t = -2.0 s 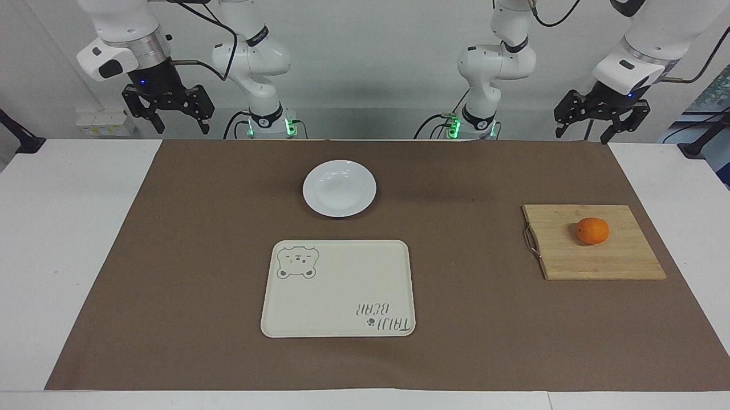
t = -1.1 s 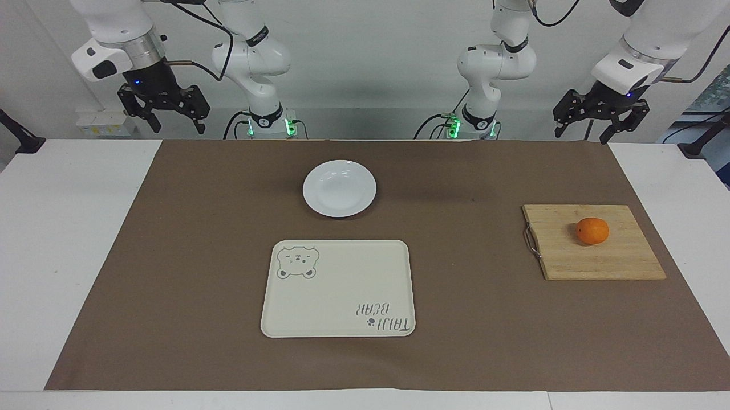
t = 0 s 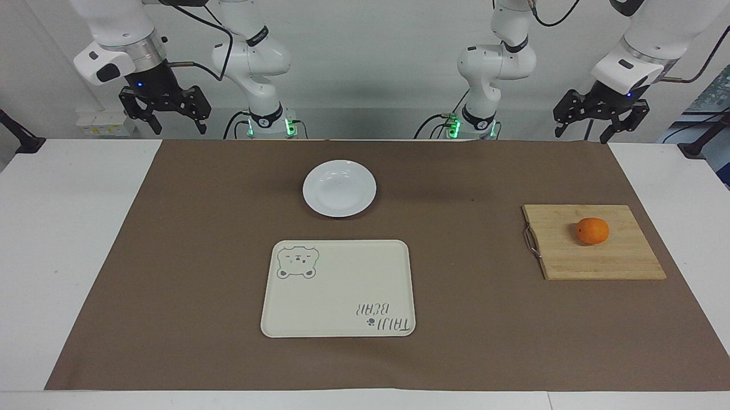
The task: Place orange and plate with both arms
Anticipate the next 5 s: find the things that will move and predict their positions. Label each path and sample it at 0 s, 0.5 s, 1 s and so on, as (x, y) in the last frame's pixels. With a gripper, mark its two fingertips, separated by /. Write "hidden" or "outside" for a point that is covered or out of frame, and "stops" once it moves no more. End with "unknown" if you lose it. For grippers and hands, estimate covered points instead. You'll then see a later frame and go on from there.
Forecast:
robot's left gripper: (561, 134)/(603, 139) (561, 134)/(603, 139) (561, 134)/(603, 139) (561, 134)/(603, 139) (561, 134)/(603, 139) (561, 134)/(603, 139) (561, 134)/(603, 139) (561, 134)/(603, 139) (561, 134)/(603, 139) (579, 155)/(620, 159) (597, 188)/(635, 190)

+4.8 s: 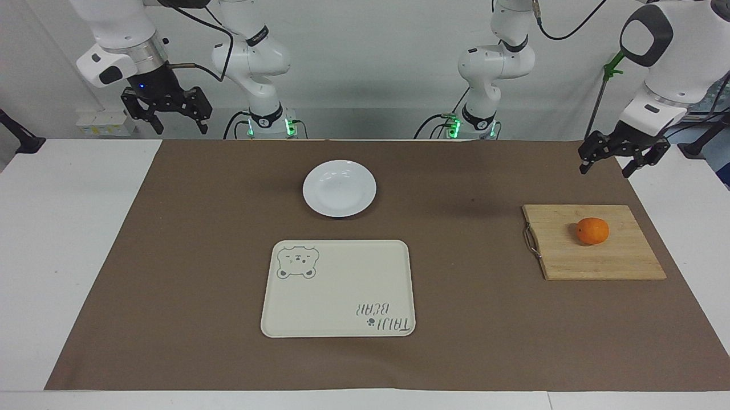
orange: (592, 231) (592, 231) (593, 231) (592, 231) (594, 231) (584, 231) (557, 230) (484, 225) (403, 197) (354, 180) (342, 182)
robot's left gripper: (592, 179)/(631, 182) (595, 208)/(631, 210) (589, 230)/(622, 232) (576, 230)/(607, 232) (580, 229)/(605, 231) (577, 229)/(603, 231) (548, 227)/(575, 233) (472, 222)/(497, 229) (391, 194)/(414, 202) (340, 176)/(360, 186) (330, 179)/(350, 188)

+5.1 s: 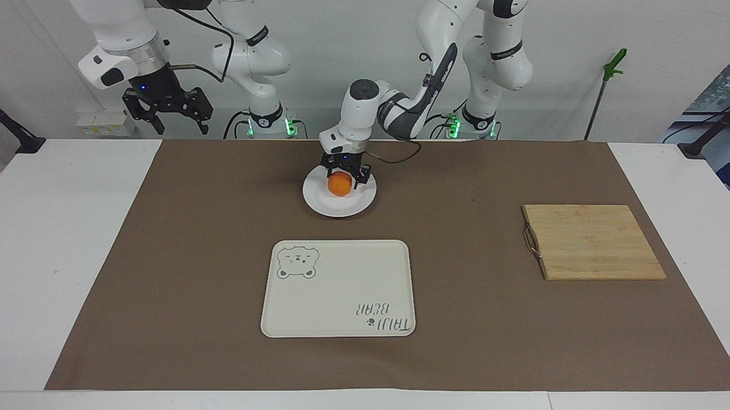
robot's left gripper: (328, 178)/(352, 189) (354, 172)/(382, 180) (411, 187)/(442, 193) (475, 186)/(509, 193) (529, 168)/(569, 173) (566, 142)/(610, 145) (578, 143)/(623, 148) (571, 139)/(614, 145) (571, 138)/(614, 142) (574, 138)/(617, 142) (577, 141)/(620, 145)
robot's right gripper: (163, 131)/(204, 131) (164, 132)/(205, 132) (177, 132)/(216, 131) (206, 136)/(240, 130) (231, 153)/(260, 142) (254, 171)/(277, 155) (271, 181)/(290, 163) (281, 186)/(296, 170) (287, 190)/(302, 175) (298, 191)/(312, 177) (302, 191)/(316, 177)

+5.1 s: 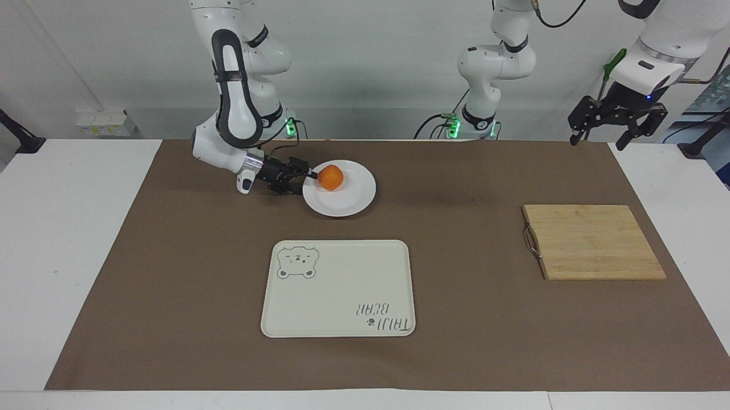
orange: (331, 177) (331, 177) (331, 176) (342, 172) (342, 172) (343, 170) (334, 167) (324, 178) (323, 203) (342, 252) (362, 294)
white plate: (339, 188) (339, 188) (340, 188) (342, 187) (341, 187) (341, 186) (332, 185) (320, 197) (317, 223) (332, 262) (351, 279)
robot's right gripper: (302, 191)/(316, 178) (306, 190)/(316, 181) (310, 188)/(314, 185) (312, 187)/(313, 186) (310, 185)/(311, 185) (309, 184)/(310, 184) (297, 183)/(298, 182) (285, 191)/(286, 190) (277, 215)/(277, 214) (294, 255)/(295, 254) (314, 270)/(315, 270)

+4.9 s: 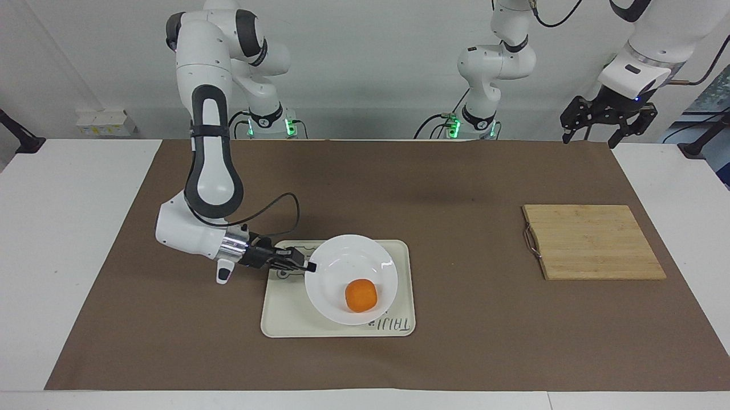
robot's right gripper: (314, 269)/(314, 269) (313, 270)/(314, 270) (313, 270)/(314, 270) (310, 273)/(311, 273) (291, 276)/(307, 270) (254, 269)/(283, 261) (212, 247)/(249, 245) (209, 215)/(247, 216) (200, 175)/(239, 178) (169, 144)/(207, 149) (144, 132)/(182, 137)

